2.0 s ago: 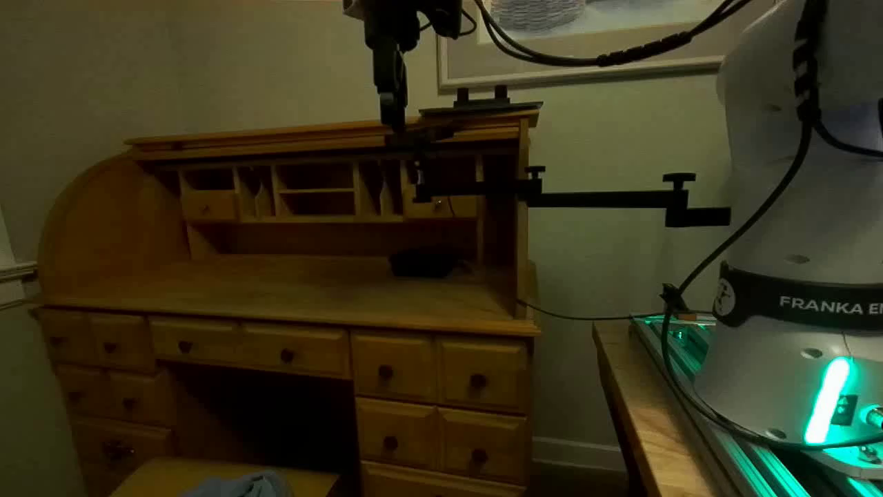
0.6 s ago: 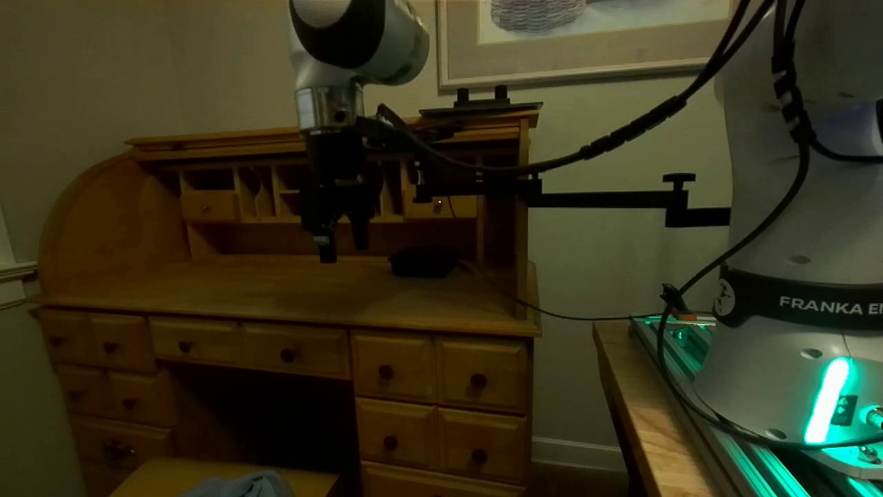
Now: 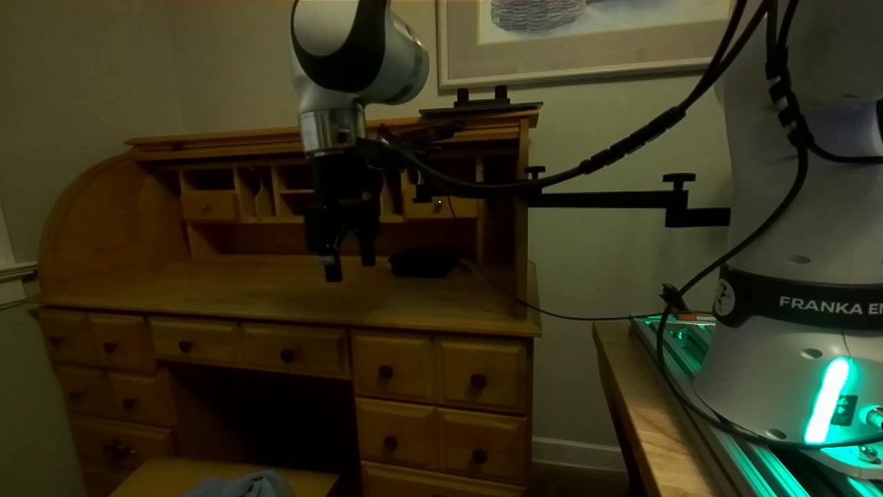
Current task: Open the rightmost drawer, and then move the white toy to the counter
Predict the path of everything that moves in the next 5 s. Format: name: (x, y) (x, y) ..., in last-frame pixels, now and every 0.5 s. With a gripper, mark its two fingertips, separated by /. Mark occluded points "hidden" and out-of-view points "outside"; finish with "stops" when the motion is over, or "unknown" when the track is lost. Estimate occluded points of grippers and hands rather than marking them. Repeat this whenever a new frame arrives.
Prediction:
gripper: (369, 264)/(338, 279) (385, 311)/(341, 331) (401, 338)/(354, 358) (406, 340)/(359, 358) (410, 342)/(363, 357) (409, 355)/(362, 366) (412, 355)/(367, 363) (415, 359)/(371, 367) (412, 361)/(368, 369) (407, 358)/(364, 367) (403, 360)/(366, 368)

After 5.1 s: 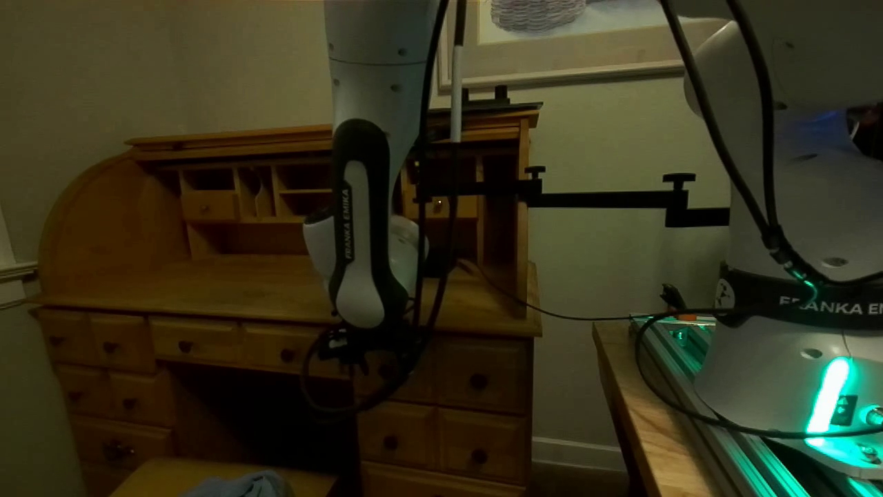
gripper: (402, 361)/(367, 368) (392, 367)/(378, 371) (392, 368)/(378, 371) (392, 369)/(377, 373) (388, 373)/(373, 378) (382, 384)/(366, 390) (356, 427)/(338, 434) (332, 448)/(297, 462) (356, 416)/(303, 430) (374, 412)/(326, 419) (389, 400)/(346, 403)

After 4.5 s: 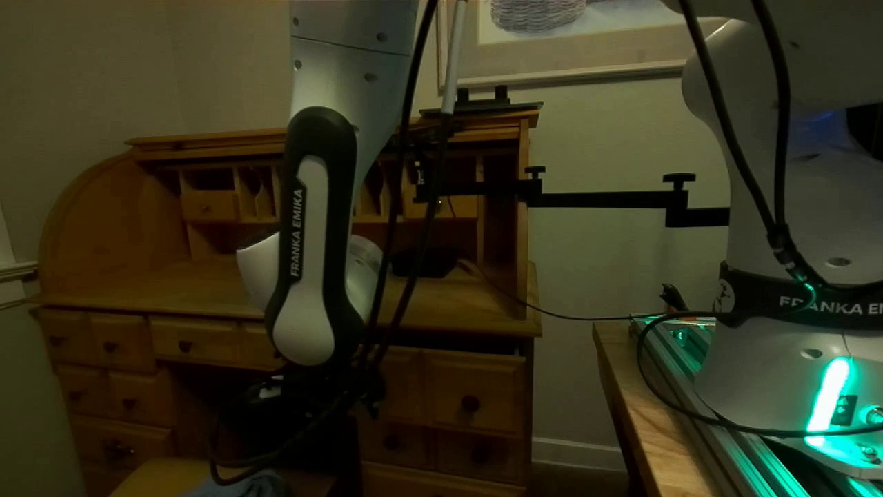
wooden drawer with two knobs: (432, 384) (432, 384) (432, 384) (433, 384) (432, 386) (428, 392) (423, 398) (419, 402) stops
gripper: (374, 412)/(325, 419) (388, 401)/(344, 404) (394, 392)/(361, 393) (382, 395)/(366, 395) (381, 397)/(365, 397) (373, 405)/(356, 407) (365, 416)/(348, 418) (359, 423)/(341, 428) (357, 427)/(338, 434) (318, 459)/(296, 468) (300, 451)/(250, 472)

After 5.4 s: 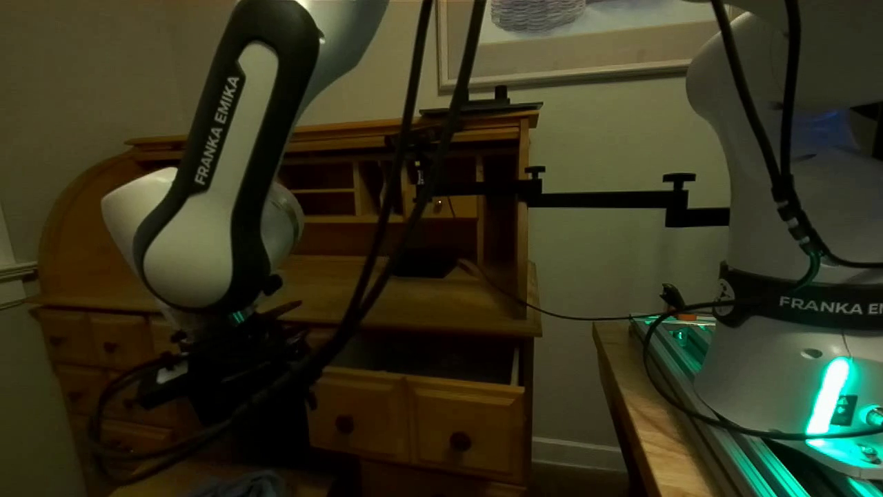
gripper: (313, 403)/(252, 430) (336, 352)/(279, 381) (374, 336)/(324, 369) (414, 321)/(371, 354) (433, 320)/(390, 348) (431, 335)/(388, 356) (433, 338)/(391, 359) (422, 347)/(379, 366) (415, 360)/(372, 378) (407, 372)/(363, 389) (397, 385)/(368, 395)

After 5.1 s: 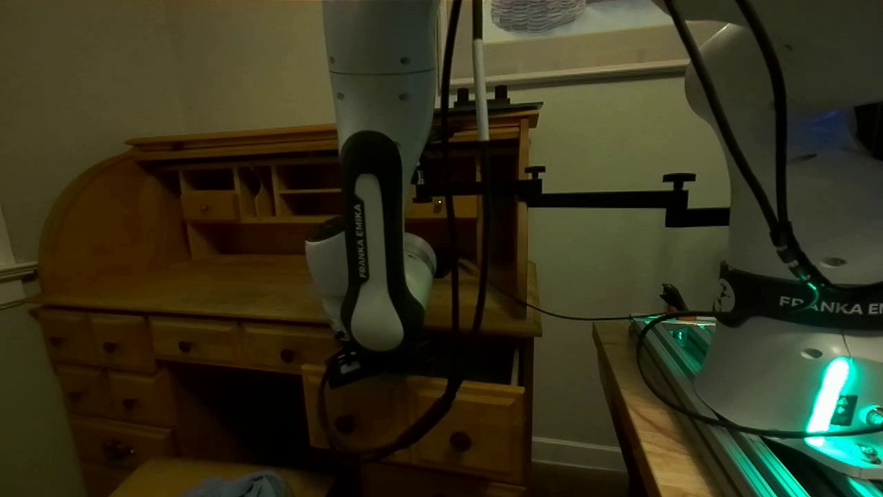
white plush toy: hidden hidden hidden hidden (377, 369) (382, 359) (384, 353) (386, 344) (387, 333) (389, 322) (389, 316)
gripper: (394, 386)/(369, 395) (392, 387)/(370, 394) (386, 385)/(365, 393) (391, 379)/(371, 388) (393, 367)/(372, 377) (395, 356)/(374, 366) (398, 347)/(378, 358) (404, 331)/(387, 344) (401, 323)/(386, 337) (401, 313)/(387, 327) (403, 302)/(391, 316)

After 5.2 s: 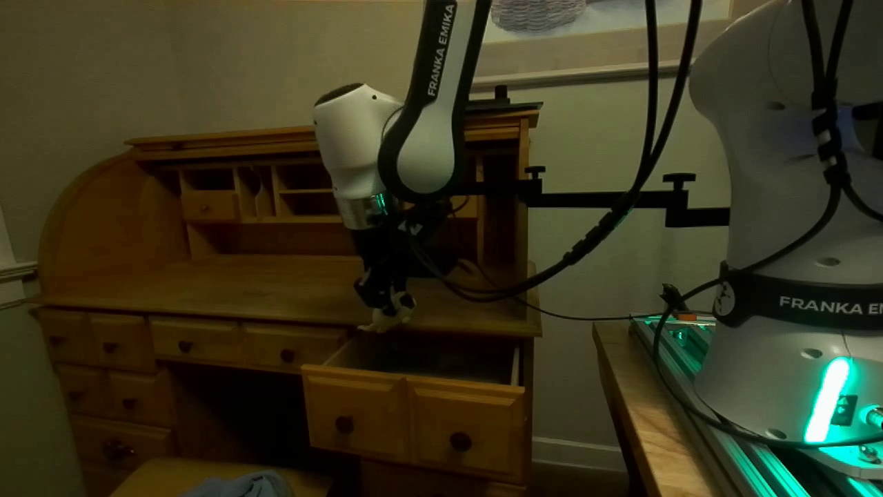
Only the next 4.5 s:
white plush toy: (389, 313) (398, 303) (407, 292) (415, 283) (418, 285) (413, 292) stops
gripper: (401, 298)/(390, 313) (396, 293)/(385, 308) (406, 280)/(395, 295) (427, 271)/(418, 288) (428, 275)/(419, 292) (423, 283)/(413, 299) (422, 285)/(410, 303) (422, 279)/(397, 311) (416, 283)/(386, 314) (402, 287)/(368, 316)

